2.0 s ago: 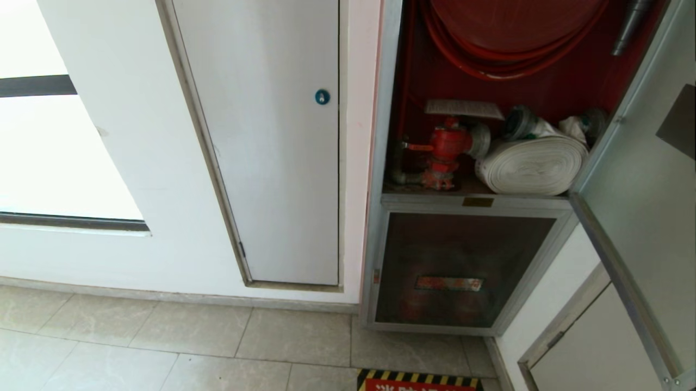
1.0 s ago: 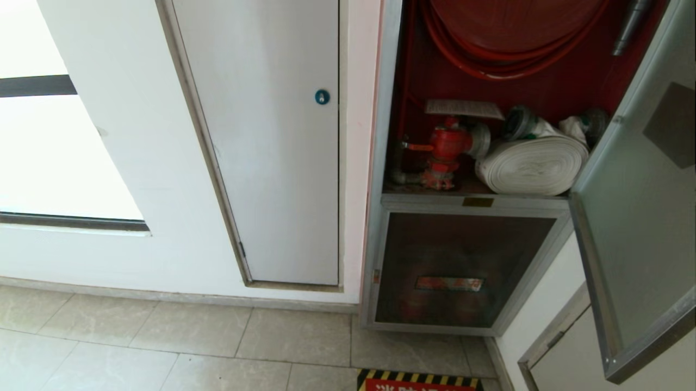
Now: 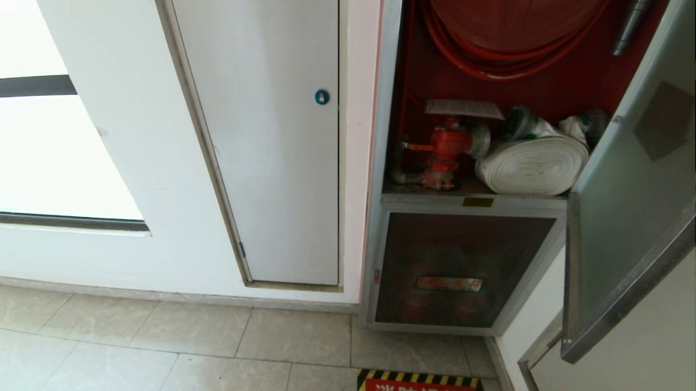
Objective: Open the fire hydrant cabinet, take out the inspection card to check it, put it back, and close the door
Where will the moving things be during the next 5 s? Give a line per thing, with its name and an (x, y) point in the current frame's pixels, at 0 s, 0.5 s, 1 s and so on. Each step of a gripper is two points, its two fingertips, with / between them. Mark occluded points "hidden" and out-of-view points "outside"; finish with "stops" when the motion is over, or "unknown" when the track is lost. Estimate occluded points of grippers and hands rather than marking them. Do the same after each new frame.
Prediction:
frosted glass cabinet door with metal frame: (634, 174) (623, 159) (596, 144) (567, 129) (546, 118) (527, 108) (524, 104) stops
black robot gripper: outside (676, 149)/(676, 152) (622, 133)/(622, 136) (564, 115)/(563, 118) (526, 110)/(525, 114) (490, 107)/(489, 111) (473, 121)/(472, 124) (467, 127)/(466, 131) (491, 124)/(490, 127) (552, 129)/(551, 133) outside

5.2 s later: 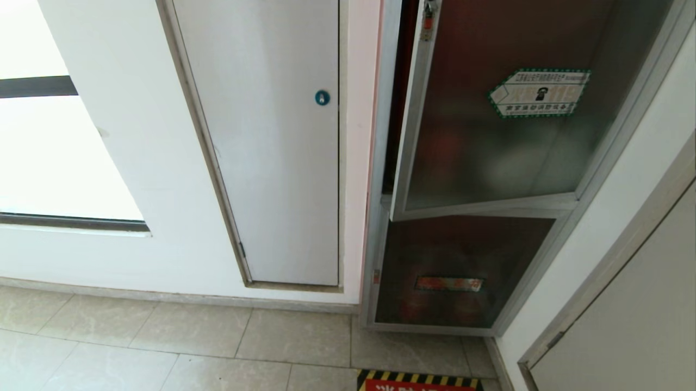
frosted glass cabinet door with metal frame: (523, 102) (523, 102) (523, 102) (523, 102) (523, 102) (526, 103) (535, 106) (551, 116) (566, 136) (580, 162) (582, 169)

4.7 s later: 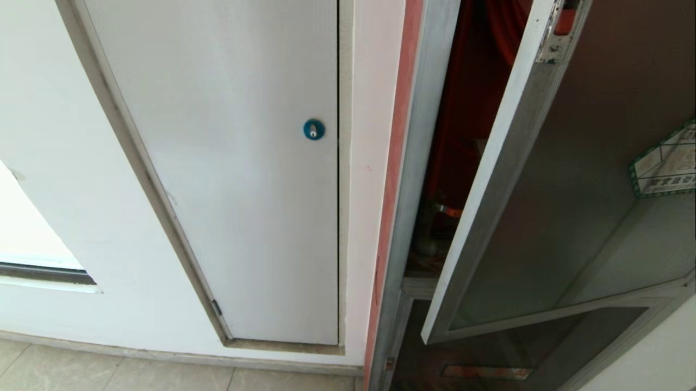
frosted glass cabinet door with metal frame: (585, 171) (582, 169) (582, 169) (582, 169) (582, 169) (582, 169) (582, 169) (580, 165) (575, 156) (568, 149) (564, 146)
black robot gripper: outside outside outside outside outside (607, 218)/(606, 223) (549, 189)/(548, 193) (517, 175)/(516, 180) (489, 153)/(488, 157) (470, 138)/(469, 142) (449, 132)/(448, 136)

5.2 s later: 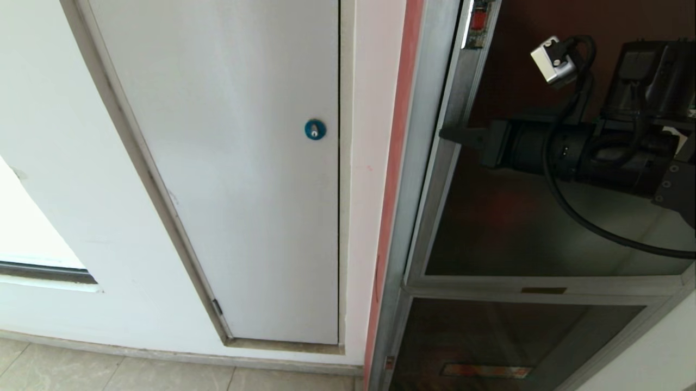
black robot gripper: (440, 130)/(439, 135) (440, 129)/(439, 133) (437, 122)/(436, 126) (435, 114)/(434, 119) (435, 111)/(434, 115) (450, 112)/(449, 116) (469, 95)/(468, 99) (500, 79)/(499, 84) (505, 60)/(503, 66) (494, 41)/(492, 46) (487, 33)/(484, 38)

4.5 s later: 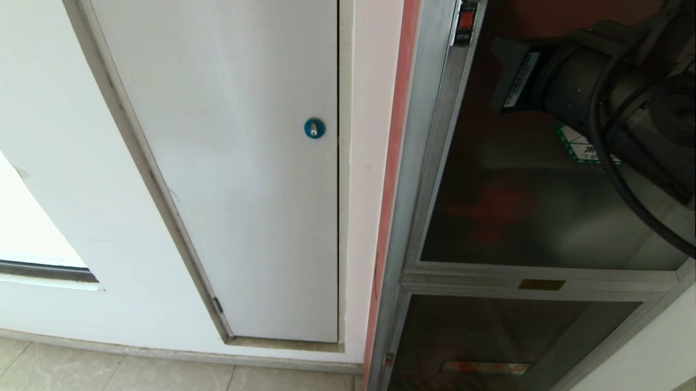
black robot gripper: (495, 41)/(493, 47) (487, 34)/(485, 39) (479, 26)/(477, 31) outside outside outside outside (502, 0)/(501, 0) (489, 0)/(488, 1) (478, 0)/(477, 1) (475, 0)/(474, 1)

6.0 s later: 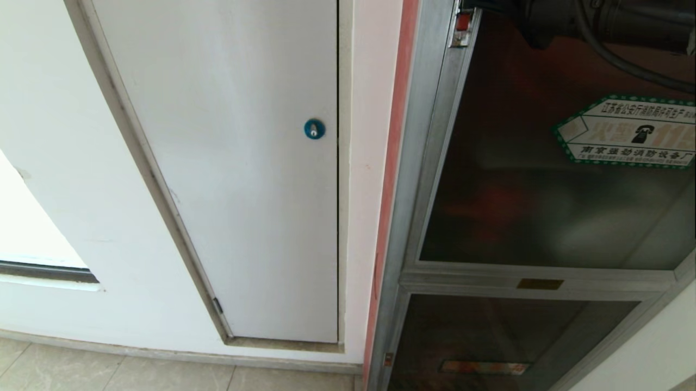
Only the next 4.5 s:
black robot gripper: (463, 2)/(462, 7) (460, 6)/(459, 10) (461, 6)/(460, 11) (461, 7)/(460, 11) (459, 9)/(458, 14) (457, 13)/(456, 17) (458, 10)/(457, 15) (495, 3)/(494, 4) (571, 0)/(570, 0) (620, 0)/(619, 0)

